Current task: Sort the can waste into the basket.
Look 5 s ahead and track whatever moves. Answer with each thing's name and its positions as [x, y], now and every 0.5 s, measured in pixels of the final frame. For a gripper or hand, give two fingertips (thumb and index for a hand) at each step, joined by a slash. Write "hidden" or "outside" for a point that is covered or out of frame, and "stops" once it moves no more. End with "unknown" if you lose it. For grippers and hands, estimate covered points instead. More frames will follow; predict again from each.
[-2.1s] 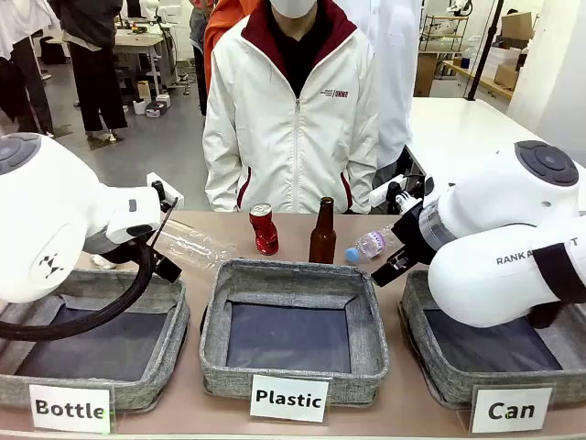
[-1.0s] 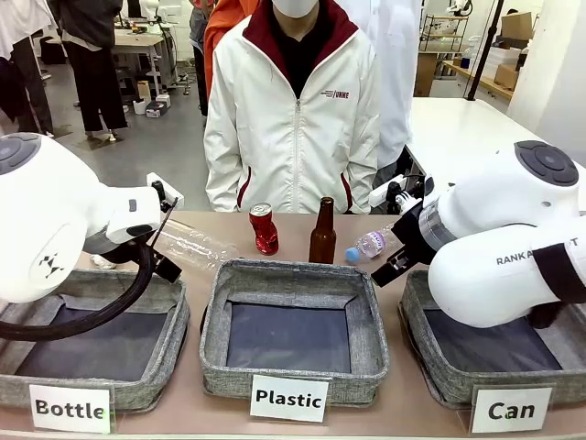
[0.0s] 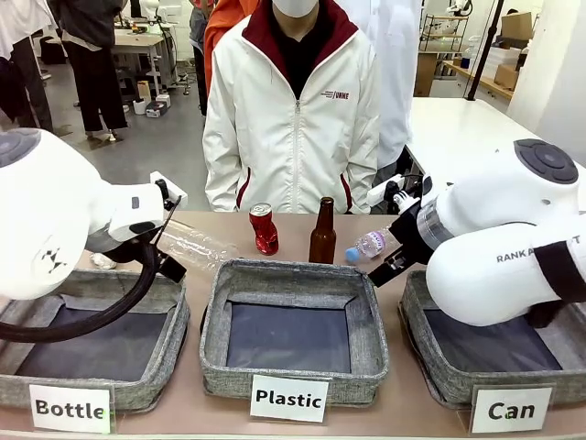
large clear plastic bottle: [197, 248] [197, 248] [197, 248] [197, 248] [197, 248] [199, 245] [210, 228] [255, 237] [284, 312] [291, 331] [291, 331]
hand on the left: outside outside outside [229, 223]/[221, 231] [211, 184]/[194, 188] [212, 224]/[199, 230] [208, 214]/[190, 225] [251, 221]/[229, 236] [284, 301]/[262, 313] [269, 234]/[263, 251] [233, 213]/[226, 223]
robot's left gripper: [182, 279]/[150, 258] [166, 215]/[147, 216] outside outside outside outside [109, 222]/[81, 234] outside outside outside [138, 214]/[116, 227]
robot's right gripper: [402, 258]/[371, 280] [435, 198]/[404, 194] outside outside outside stops

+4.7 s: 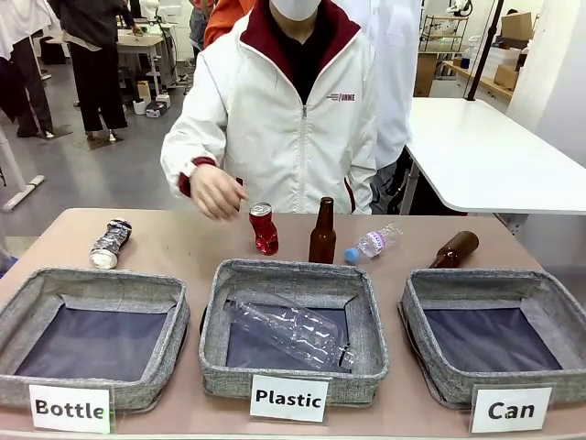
small plastic bottle with blue cap: [374, 243] [374, 243] [374, 243] [374, 243] [374, 243] [374, 243] [376, 236] [363, 241] [333, 277] [315, 300] [309, 308]
hand on the left: [247, 198]/[238, 211] [224, 223]/[218, 232] outside outside outside outside outside outside outside outside outside
hand on the right: outside outside outside outside [335, 203]/[340, 210] [355, 219]/[362, 225] [372, 223]/[384, 229] [362, 226]/[376, 235] [335, 260]/[348, 278] [326, 258]/[337, 276] [333, 224]/[342, 235]
robot's left gripper: [5, 167]/[3, 195] [159, 225]/[131, 233] [157, 221]/[131, 231] [200, 194]/[175, 190] [216, 193]/[200, 181] [225, 196]/[213, 178] [224, 216]/[224, 193] [240, 228]/[236, 207] [230, 211]/[224, 191] [246, 231]/[244, 211] [261, 238]/[260, 217]

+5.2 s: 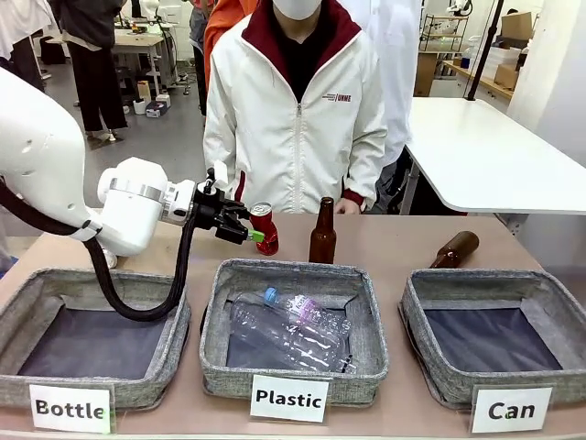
crushed red can: [264, 229] [264, 229] [265, 229] [245, 215] [193, 181] [101, 225] [111, 230] [182, 235] [253, 240] [325, 245] [396, 250]
brown glass bottle: [323, 236] [323, 236] [323, 236] [323, 236] [323, 236] [323, 236] [323, 236] [281, 253] [238, 271] [195, 288] [153, 306]
hand on the left: outside outside outside outside outside outside [241, 218]/[233, 227] [220, 234]/[206, 244] [199, 250]/[179, 261] [178, 266]/[152, 277] [157, 282]/[125, 294]
hand on the right: [335, 211]/[343, 219] outside outside outside outside [322, 195]/[327, 208] [313, 228]/[340, 249] outside outside outside outside
robot's left gripper: [264, 238]/[263, 218] [272, 235]/[270, 222] [275, 232]/[274, 226] [272, 212]/[272, 207] [205, 183]/[206, 178] [120, 228]/[124, 221] [126, 233]/[130, 226] [257, 275]/[259, 265] [419, 302]/[418, 289] stops

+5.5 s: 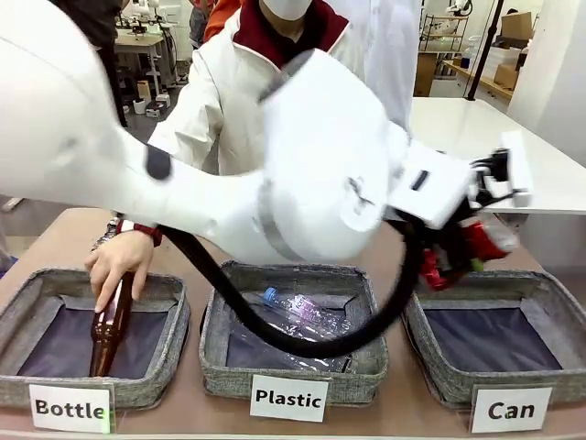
crushed red can: [467, 255] [470, 272] [473, 288] [475, 305] [478, 322] [481, 339] [483, 352] stops
brown glass bottle: hidden hidden hidden hidden hidden hidden [442, 249] [392, 226] [314, 192] [280, 182] [197, 205]
hand on the left: [136, 298]/[98, 311] outside outside outside outside outside outside [270, 201]/[267, 212] [285, 189]/[287, 204] [273, 187]/[280, 201] [209, 212]/[186, 210]
hand on the right: outside outside outside outside outside outside [430, 237]/[447, 242] [381, 218]/[399, 232] [315, 183]/[317, 207] [287, 169]/[286, 193] [283, 156]/[273, 174]
robot's left gripper: [478, 268]/[475, 254] [528, 292]/[525, 278] [532, 299]/[521, 253] [536, 288]/[525, 245] [505, 270]/[489, 230] [400, 219]/[381, 186] [86, 248]/[81, 228] outside outside stops

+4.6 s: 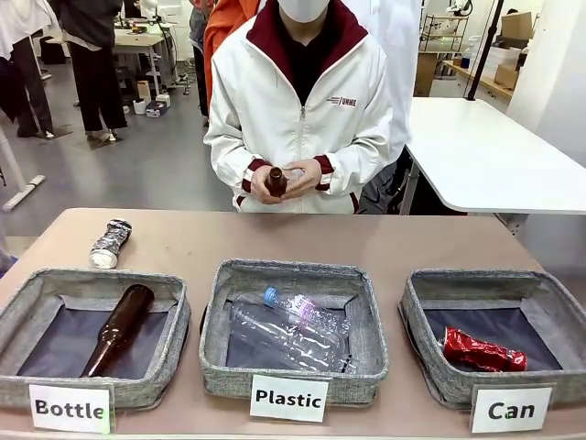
brown glass bottle: [118, 332] [118, 332] [118, 332] [126, 333] [132, 334] [133, 334] [129, 333] stops
brown glass bottle: [276, 181] [177, 211] [103, 282] [84, 327] [91, 331] stops
hand on the left: [269, 187]/[277, 201] [194, 218]/[163, 212] [134, 276]/[82, 278] [111, 315]/[62, 324] [168, 260]/[142, 273] [244, 181]/[242, 192] outside outside outside outside outside
hand on the right: [284, 168]/[283, 192] [283, 153]/[271, 170] [284, 149]/[271, 165] [284, 151]/[272, 168] [278, 151]/[268, 167] [270, 151]/[260, 163] [262, 152]/[253, 163] [257, 152]/[249, 163] [272, 160]/[265, 169] [288, 169]/[282, 177] outside
robot's left gripper: outside outside outside outside outside outside [86, 217]/[69, 212] [107, 220]/[84, 213] [132, 241]/[109, 235] [126, 249]/[112, 246] [125, 249]/[114, 246]

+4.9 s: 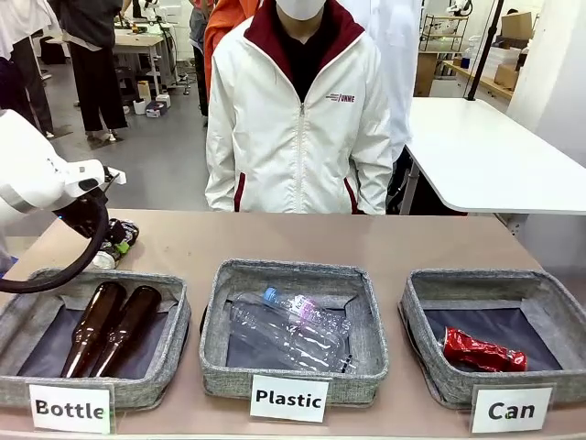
crushed black and silver can: [115, 245] [114, 240] [61, 206] [36, 200] [109, 215] [294, 220] [407, 244] [445, 286] [468, 272] [502, 268] [520, 308]
robot's left gripper: [126, 249]/[113, 247] [124, 243]/[113, 240] [91, 192]/[78, 192] [38, 214]/[26, 215] [82, 226]/[73, 227] [307, 214]/[297, 207] [449, 304]/[440, 293] [451, 326]/[444, 315] [479, 284]/[468, 273] [526, 270]/[520, 256] [525, 319]/[523, 302]

